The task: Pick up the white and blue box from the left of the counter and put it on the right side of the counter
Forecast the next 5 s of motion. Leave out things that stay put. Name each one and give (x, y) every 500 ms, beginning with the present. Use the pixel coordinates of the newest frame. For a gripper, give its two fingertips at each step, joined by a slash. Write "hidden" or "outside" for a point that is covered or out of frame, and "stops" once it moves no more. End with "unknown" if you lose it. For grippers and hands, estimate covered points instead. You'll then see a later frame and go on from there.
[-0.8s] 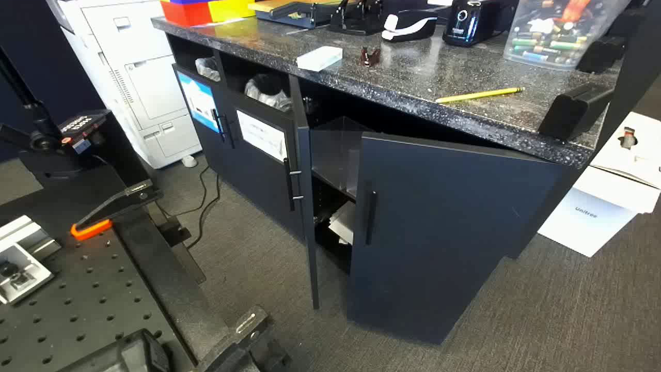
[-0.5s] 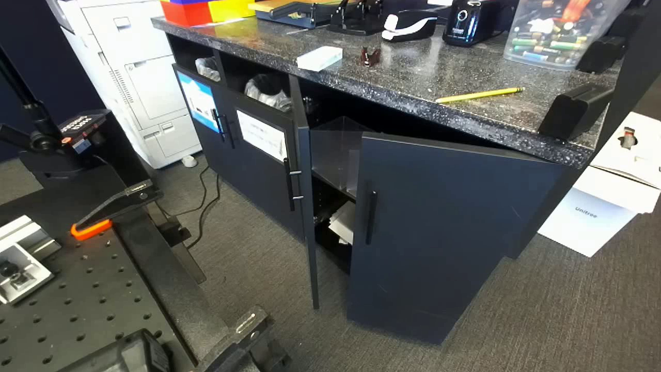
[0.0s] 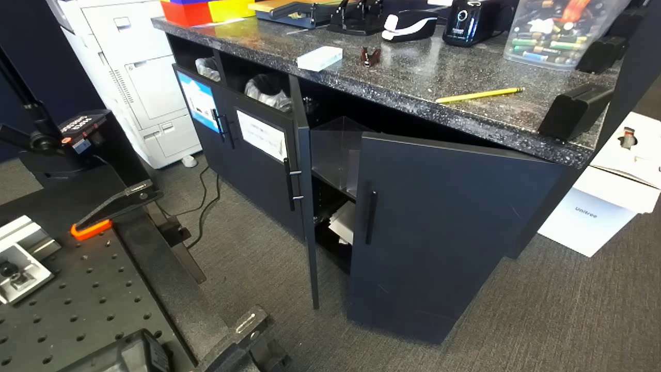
white and blue box: (320, 58) (320, 58) (320, 58) (320, 58) (320, 58) (321, 57) (327, 39) (348, 18) (393, 12) (429, 36) (434, 66)
gripper: outside outside (296, 34)/(259, 18) (317, 61)/(289, 46) (323, 61)/(298, 48) (326, 61)/(306, 52) (329, 50)/(313, 45) (348, 14)/(331, 10) (397, 10)/(379, 5) (435, 43)/(415, 36) (435, 78)/(416, 70)

